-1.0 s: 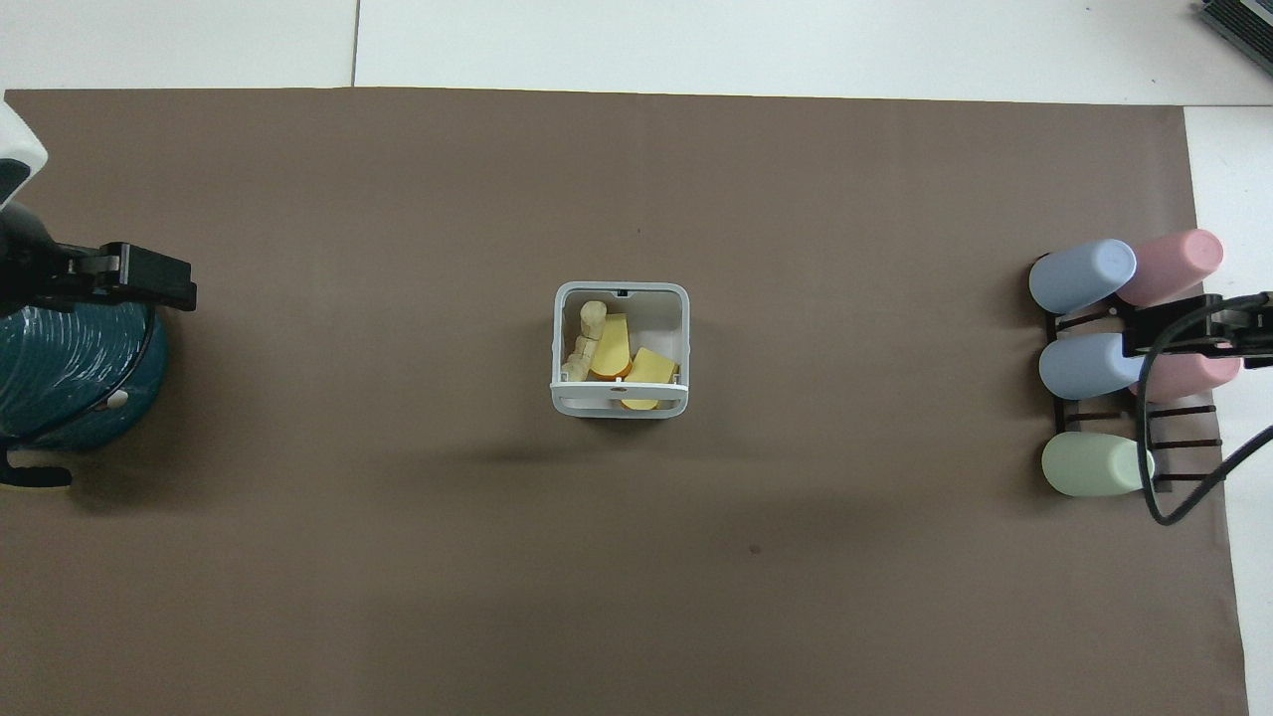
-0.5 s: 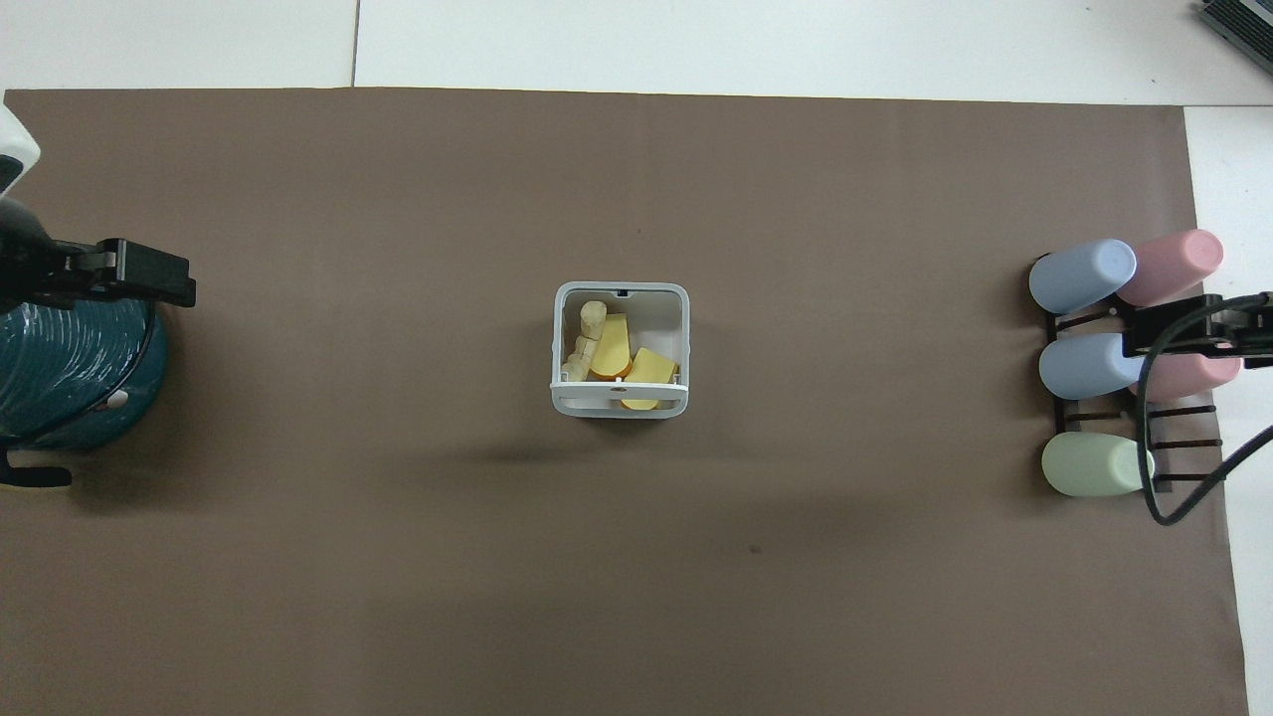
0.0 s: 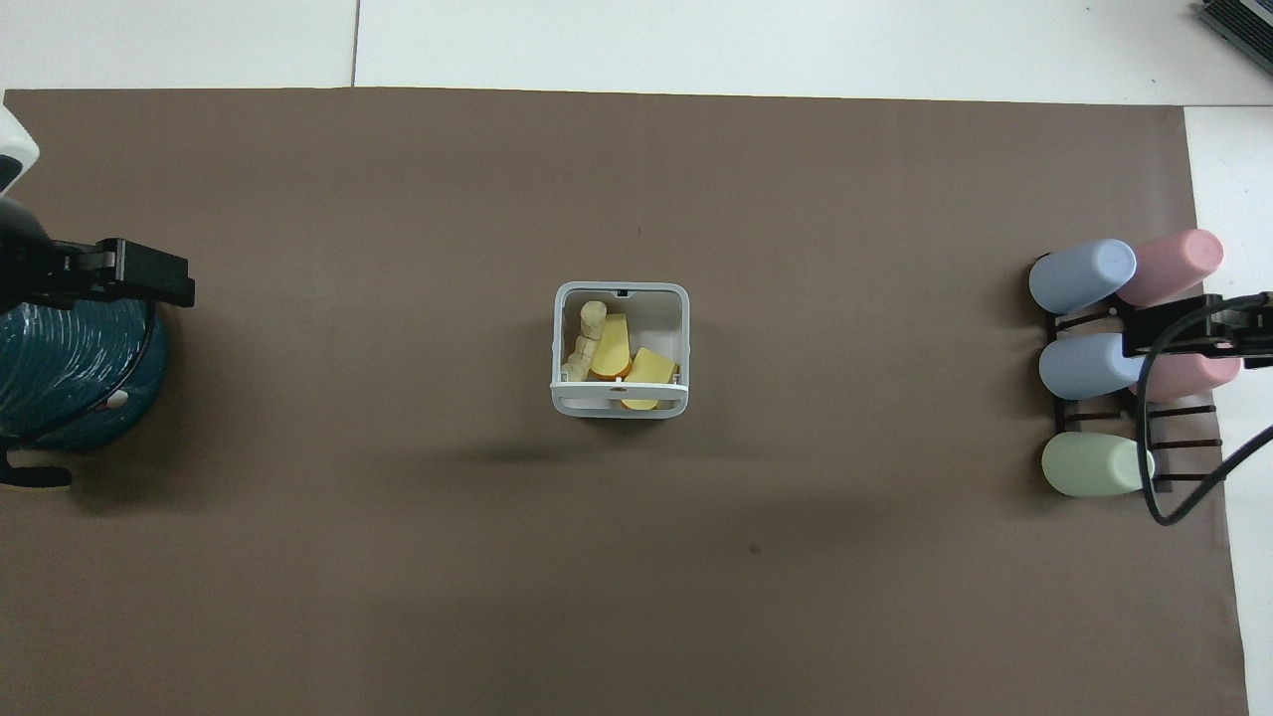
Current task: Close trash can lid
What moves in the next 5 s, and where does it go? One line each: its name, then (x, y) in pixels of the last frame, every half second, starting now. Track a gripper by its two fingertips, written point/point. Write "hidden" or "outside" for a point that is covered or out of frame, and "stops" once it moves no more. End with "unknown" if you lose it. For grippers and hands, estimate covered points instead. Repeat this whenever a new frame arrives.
white trash can lid: (621, 392) (621, 392) (621, 392) (621, 392) (621, 392) (621, 392) (621, 386) (621, 364) (621, 352) stops
robot's left gripper: (177, 287)/(62, 291) (181, 289)/(67, 293) (268, 299)/(163, 310) (397, 336)/(375, 343) (519, 396)/(519, 396) (586, 410)/(585, 410) (615, 383)/(614, 384) (620, 330)/(620, 331) (616, 310)/(616, 310) (621, 305)/(621, 305) (623, 301)/(623, 302)

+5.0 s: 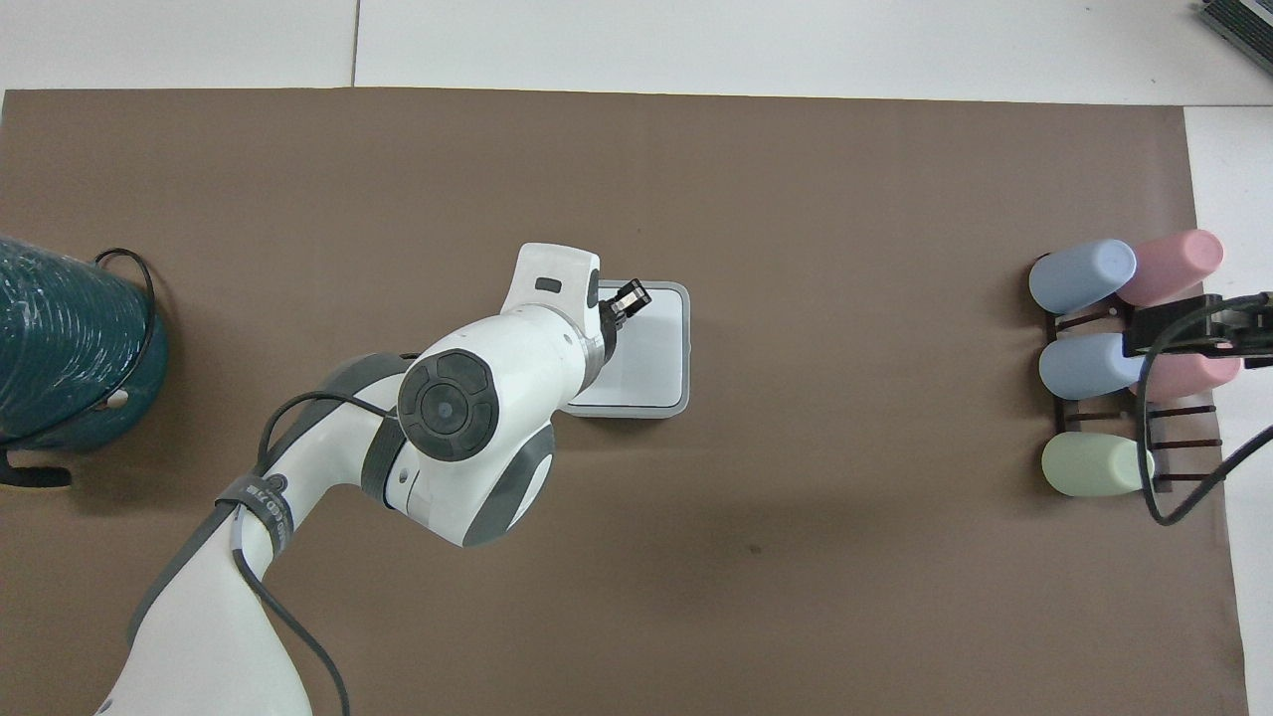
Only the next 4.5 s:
robot's left gripper: (623, 301)/(623, 302) (615, 297)/(615, 297) (507, 279)/(506, 280) (245, 287)/(241, 289) (120, 298)/(112, 299) (190, 304)/(99, 306) (201, 297)/(89, 298) (201, 299)/(89, 300) (173, 303)/(60, 307) (180, 310)/(67, 313)

